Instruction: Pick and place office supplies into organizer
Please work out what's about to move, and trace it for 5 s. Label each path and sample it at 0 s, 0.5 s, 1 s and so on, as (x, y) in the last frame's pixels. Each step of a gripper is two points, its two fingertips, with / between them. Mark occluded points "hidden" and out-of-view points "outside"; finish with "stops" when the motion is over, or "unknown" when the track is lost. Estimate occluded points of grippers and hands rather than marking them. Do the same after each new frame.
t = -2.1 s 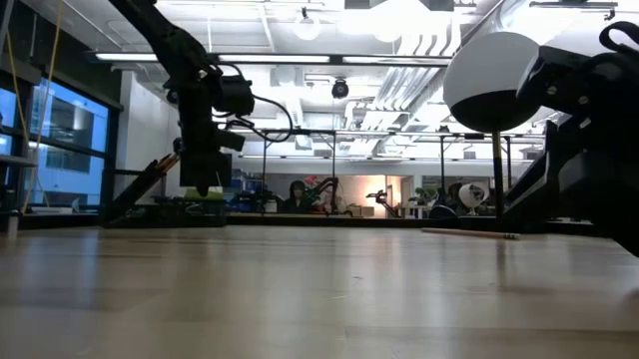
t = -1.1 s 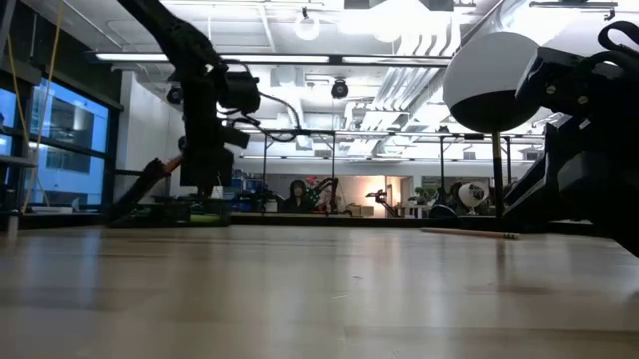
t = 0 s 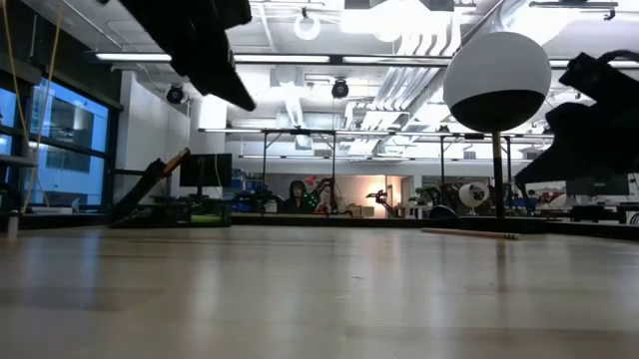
wooden pencil: (470, 233) (470, 233) (470, 233) (468, 233) (465, 233) (465, 233) (459, 234) (416, 208) (350, 153) (317, 122) (310, 113)
robot's left gripper: (252, 110)/(252, 110) (264, 71)/(264, 71) (248, 92)/(247, 92) (249, 90)/(248, 89) (253, 84)/(252, 83) (253, 103)/(252, 102) (252, 113)/(251, 112) (260, 113)/(260, 113) (275, 75)/(274, 76) (306, 77)/(306, 96) (319, 102)/(319, 115)
robot's right gripper: (517, 176)/(524, 176) (511, 201)/(519, 203) (500, 218)/(509, 217) (499, 230)/(508, 230) (500, 237)/(504, 236) (493, 244)/(500, 241) (494, 246)/(494, 245) (462, 233)/(462, 233) (395, 161)/(396, 161) (377, 110)/(378, 110) (361, 96)/(361, 96)

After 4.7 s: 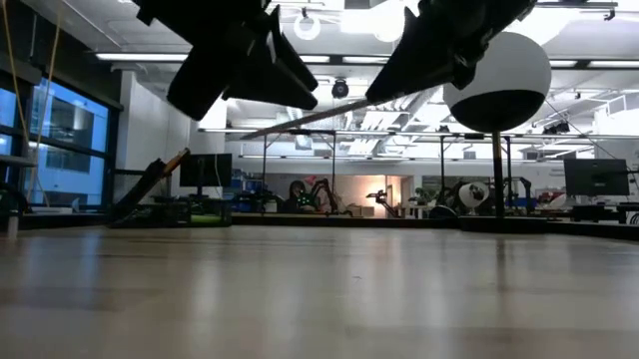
wooden pencil: (313, 118) (308, 111) (292, 132) (277, 153) (243, 98) (205, 23) (192, 2) (191, 4) (192, 7) (196, 9) (200, 11)
robot's left gripper: (315, 86)/(314, 104) (316, 112)/(316, 124) (316, 125)/(316, 126) (294, 165)/(294, 165) (282, 47)/(282, 47) outside outside outside outside outside outside
robot's right gripper: (369, 101)/(370, 101) (358, 93)/(359, 93) (357, 91)/(358, 92) (358, 68)/(359, 74) outside outside outside outside outside outside outside

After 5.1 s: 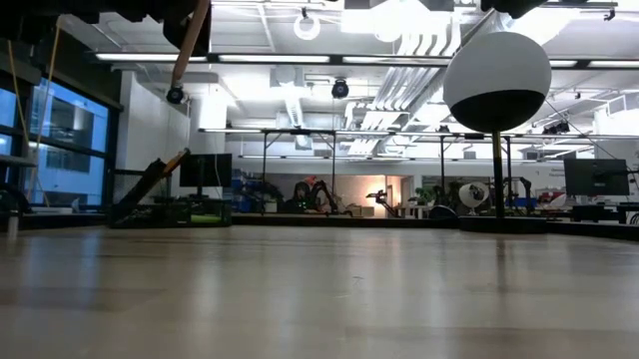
wooden pencil: (201, 12) (226, 46) (242, 67) (239, 73) (229, 83) (215, 94) (198, 107) (172, 126) (158, 133) (148, 170) (144, 179)
robot's left gripper: outside (253, 6)/outside (255, 21)/(246, 0) (254, 24)/(254, 22) (249, 26)/(248, 25) (238, 63)/(238, 63) (211, 91)/(211, 91) (184, 112)/(184, 112) (170, 122)/(170, 122) (156, 138)/(167, 140) (218, 104)/(224, 96)
robot's right gripper: outside outside outside outside (249, 2)/(257, 15) outside outside outside/(279, 6) (285, 71)/(290, 73) (294, 51)/(298, 59) (290, 39)/(300, 46)

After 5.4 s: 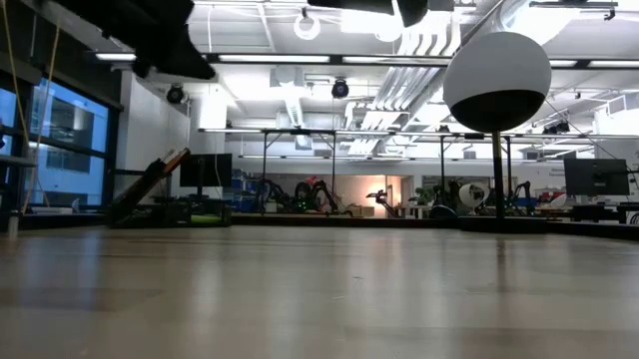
robot's left gripper: (215, 77)/(218, 75) (191, 106)/(202, 106) (182, 151)/(198, 152) (188, 136)/(201, 136) (185, 140)/(199, 142) (186, 138)/(199, 141) (176, 147)/(188, 154) (178, 146)/(190, 153) (180, 154)/(181, 154) (176, 157)/(177, 158) (185, 143)/(185, 143)
robot's right gripper: outside (307, 33)/(316, 42) (305, 40)/(313, 49) (305, 40)/(313, 49) (319, 68)/(323, 72) (315, 93)/(319, 93) (313, 100)/(318, 100) (319, 101)/(323, 102) stops

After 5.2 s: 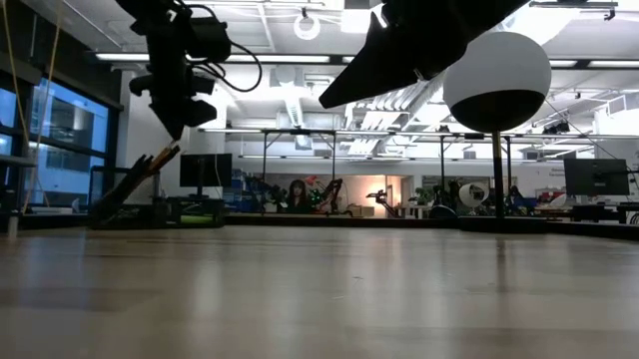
robot's left gripper: (178, 139)/(178, 139) (179, 144)/(179, 144) (155, 194)/(155, 194) (161, 196)/(161, 196) (149, 205)/(149, 205) (155, 198)/(155, 198) (163, 184)/(163, 184) (197, 130)/(197, 130) (168, 18)/(168, 18) (159, 57)/(159, 57) (146, 92)/(146, 92)
robot's right gripper: (321, 103)/(325, 103) (328, 113)/(332, 113) (328, 111)/(332, 112) (328, 113)/(332, 113) (329, 113)/(333, 114) (330, 115)/(334, 115) (333, 118)/(338, 118) (346, 83)/(349, 86) (380, 48)/(380, 49) (459, 97)/(459, 97) (494, 94)/(494, 94)

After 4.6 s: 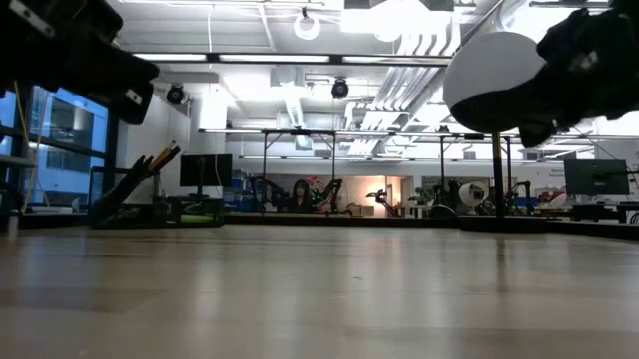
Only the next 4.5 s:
robot's left gripper: (157, 71)/(157, 71) (138, 79)/(138, 79) (125, 72)/(125, 72) stops
robot's right gripper: (474, 105)/(474, 105) (497, 87)/(497, 87) (498, 71)/(498, 71) (487, 95)/(487, 95) (499, 89)/(499, 89) stops

